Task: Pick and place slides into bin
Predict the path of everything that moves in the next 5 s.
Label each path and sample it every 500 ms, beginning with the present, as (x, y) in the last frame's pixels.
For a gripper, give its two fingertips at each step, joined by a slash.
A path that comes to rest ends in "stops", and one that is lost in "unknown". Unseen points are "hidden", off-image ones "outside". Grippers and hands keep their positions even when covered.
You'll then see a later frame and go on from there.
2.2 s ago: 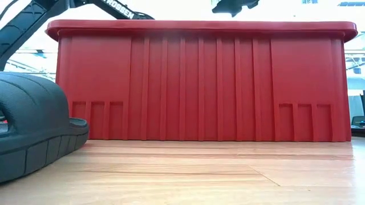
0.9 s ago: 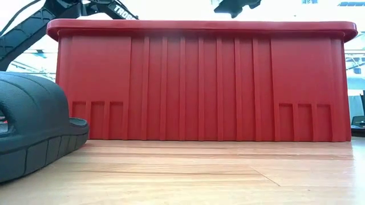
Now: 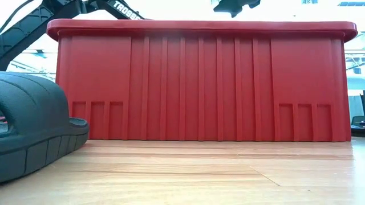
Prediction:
left gripper: (162, 101)/(149, 98) (173, 91)/(161, 88) (186, 76)/(175, 74) (188, 60)/(179, 58) outside outside outside outside (107, 32)/(111, 27) (64, 74)/(59, 70) (33, 105)/(21, 102)

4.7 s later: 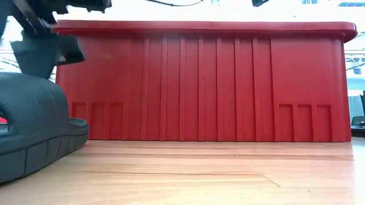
black slide sandal: (32, 124) (33, 124) (34, 121) (43, 52) (102, 9) hidden hidden (148, 14) hidden hidden hidden
left gripper: (43, 95)/(33, 91) (24, 114)/(11, 112) (21, 105)/(14, 102) (35, 30)/(29, 27) outside outside outside (137, 7)/(130, 6) (147, 25)/(140, 24) (161, 55)/(154, 54) (172, 81)/(165, 79)

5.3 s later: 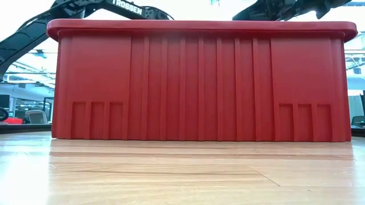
left gripper: (176, 83)/(169, 81) (181, 80)/(171, 77) (184, 80)/(171, 77) (185, 79)/(172, 76) (186, 79)/(173, 76) (193, 54)/(184, 51) (185, 26)/(178, 25) outside outside outside outside
right gripper: (230, 24)/(233, 18) (231, 24)/(233, 18) (231, 24)/(233, 18) (231, 24)/(233, 18) (231, 24)/(233, 18) (228, 15)/(230, 8) (227, 12)/(229, 4) (228, 12)/(229, 3) (228, 3)/(230, 0) outside outside

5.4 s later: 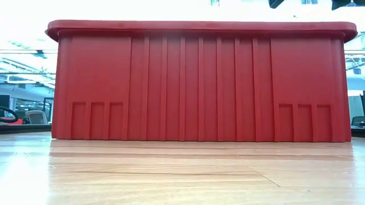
left gripper: outside outside (79, 11)/(73, 7) (77, 13)/(73, 5) (73, 17)/(73, 2) (72, 18)/(73, 1) (77, 14)/(73, 2) (81, 10)/(72, 3) (84, 10)/(74, 4) stops
right gripper: outside outside (310, 8)/(314, 3) (308, 12)/(312, 7) (305, 19)/(308, 14) (300, 23)/(303, 18) (293, 22)/(296, 19) (285, 21)/(288, 20) stops

